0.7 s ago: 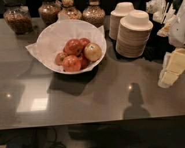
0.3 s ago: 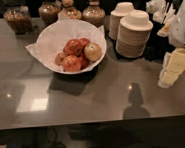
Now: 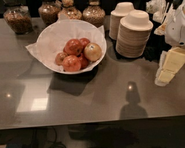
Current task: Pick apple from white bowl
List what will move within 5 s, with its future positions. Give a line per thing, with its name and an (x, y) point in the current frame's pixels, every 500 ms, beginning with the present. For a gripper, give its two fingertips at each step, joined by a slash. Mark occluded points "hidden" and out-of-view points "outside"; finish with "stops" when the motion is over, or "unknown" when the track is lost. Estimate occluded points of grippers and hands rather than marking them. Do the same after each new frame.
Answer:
robot gripper with yellow fingers: (160, 84)/(155, 33) (141, 72)/(137, 22) (130, 66)/(128, 18) (123, 63)/(122, 17) (115, 60)/(117, 16) (108, 59)/(111, 19) (101, 60)/(101, 25) (95, 60)/(94, 30) (93, 61)/(91, 34) (91, 61)/(89, 37) (91, 62)/(89, 40)

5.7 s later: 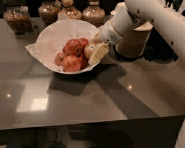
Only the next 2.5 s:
yellow-red apple with sticker: (92, 51) (92, 51) (92, 51) (93, 48) (93, 40) (93, 35)
robot gripper with yellow fingers: (91, 63)/(90, 42) (90, 63)/(91, 43) (90, 62)/(92, 44) (91, 59)/(92, 40) (91, 55)/(90, 31) (91, 51)/(90, 25)

